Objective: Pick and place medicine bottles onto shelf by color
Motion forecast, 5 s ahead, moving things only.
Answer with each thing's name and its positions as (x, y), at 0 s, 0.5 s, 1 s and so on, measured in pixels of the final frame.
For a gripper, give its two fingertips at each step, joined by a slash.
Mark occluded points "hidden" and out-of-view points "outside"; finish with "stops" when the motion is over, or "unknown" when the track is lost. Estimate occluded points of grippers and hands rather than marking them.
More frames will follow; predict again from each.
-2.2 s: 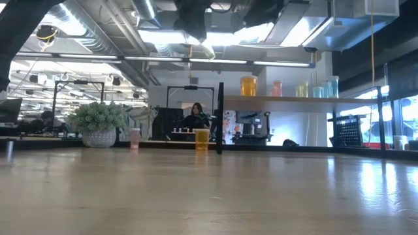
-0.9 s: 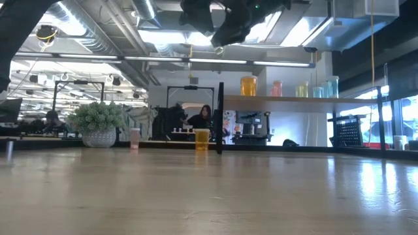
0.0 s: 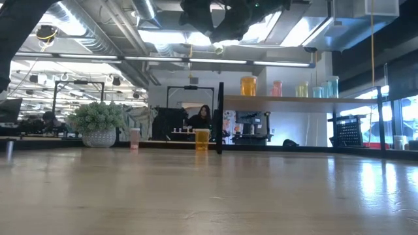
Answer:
pale yellow medicine bottle: (217, 46) (218, 46) (218, 46) (219, 46) (240, 24) (270, 16) (294, 40) (303, 51) (310, 57) (314, 61) (312, 71)
robot's left gripper: (210, 35)/(213, 32) (210, 35)/(212, 32) (212, 35)/(215, 31) (211, 28)/(215, 25) (204, 25)/(208, 23) (206, 24)/(210, 21) (215, 16)/(216, 8) (212, 19)/(214, 12) (215, 18)/(217, 12) (215, 26)/(216, 21) (213, 27)/(214, 22)
robot's right gripper: (209, 38)/(210, 41) (209, 38)/(210, 41) (209, 38)/(210, 40) (211, 41)/(211, 43) (236, 19)/(237, 22) (276, 17)/(278, 20) (287, 36)/(291, 38) (293, 48)/(298, 51) (305, 49)/(311, 52) (312, 53)/(319, 55) (306, 67)/(313, 69)

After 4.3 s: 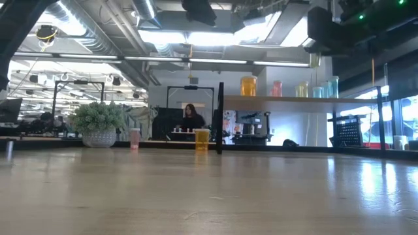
pale yellow medicine bottle: (315, 57) (313, 67) (311, 76) (310, 83) (310, 87) stops
robot's right gripper: (310, 50)/(317, 53) (311, 60)/(319, 61) (306, 72)/(313, 73) (306, 79)/(313, 79) (307, 85)/(314, 86) (306, 86)/(314, 86) (304, 87)/(315, 88) (302, 82)/(314, 82) (301, 74)/(312, 73) (308, 65)/(320, 63) (303, 43)/(313, 43)

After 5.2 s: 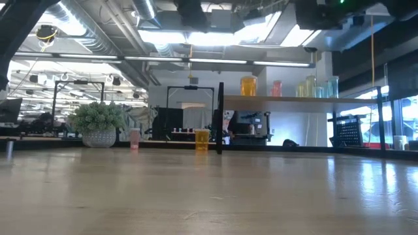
pink medicine bottle: (135, 138) (135, 138) (135, 138) (135, 138) (135, 138) (135, 138) (135, 138) (135, 138) (135, 136) (135, 132) (141, 121)
robot's left gripper: (209, 30)/(210, 25) (187, 51)/(189, 46) (159, 88)/(164, 85) (144, 113)/(148, 112) (138, 123)/(143, 123) (137, 125)/(142, 125) (137, 125)/(142, 125) (134, 128)/(139, 128) (130, 132)/(135, 133) (133, 133)/(135, 133) (138, 121)/(140, 121)
robot's right gripper: (299, 28)/(310, 29) outside outside outside outside outside outside stops

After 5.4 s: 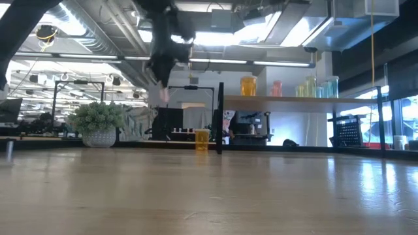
pink medicine bottle: (163, 91) (190, 57) (198, 50) (199, 50) (201, 49) (202, 49) (202, 49) (202, 48) (202, 48) (204, 46) (213, 35)
robot's left gripper: (160, 90)/(162, 90) (187, 53)/(189, 52) (195, 44)/(197, 42) (198, 42)/(199, 40) (198, 42)/(199, 40) (198, 42)/(199, 40) (198, 42)/(199, 40) (199, 42)/(201, 39) (204, 41)/(206, 37) (196, 28)/(200, 26) (187, 20)/(191, 18)
robot's right gripper: outside/(270, 3) (253, 18)/(256, 23) (227, 23)/(227, 30) (207, 44)/(208, 48) (198, 46)/(200, 50) (197, 44)/(199, 47) (197, 44)/(198, 47) (197, 44)/(198, 47) (197, 44)/(198, 46) (197, 44)/(198, 46) (208, 32)/(210, 35)

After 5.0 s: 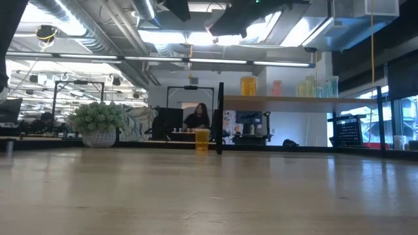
pink medicine bottle: (213, 35) (245, 29) (270, 25) (277, 38) (279, 55) (281, 73) (281, 82) (282, 85) stops
robot's left gripper: (187, 20)/(191, 18) (186, 21)/(190, 20) (191, 19)/(195, 16) (195, 19)/(197, 16) (198, 25)/(199, 20) stops
robot's right gripper: (208, 32)/(210, 35) (239, 26)/(240, 29) (269, 20)/(272, 23) (277, 36)/(282, 40) (288, 58)/(293, 61) (279, 69)/(285, 72) (279, 79)/(285, 81) (278, 87)/(285, 88) stops

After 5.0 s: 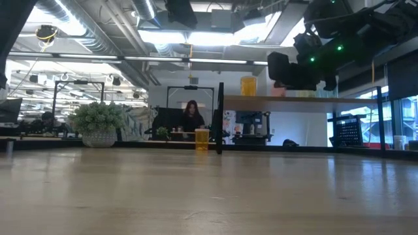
robot's left gripper: (196, 27)/(198, 22) (196, 26)/(198, 22) (196, 26)/(198, 22) (195, 28)/(197, 23) (189, 43)/(191, 39) (188, 63)/(191, 60) (193, 71)/(195, 67) (198, 86)/(198, 84) (200, 105)/(200, 104) stops
robot's right gripper: (275, 86)/(286, 88) (274, 79)/(284, 81) (275, 73)/(286, 74) (277, 57)/(287, 58) (284, 21)/(294, 22) outside outside/(285, 3) (275, 12)/(276, 18) (271, 18)/(271, 24) stops

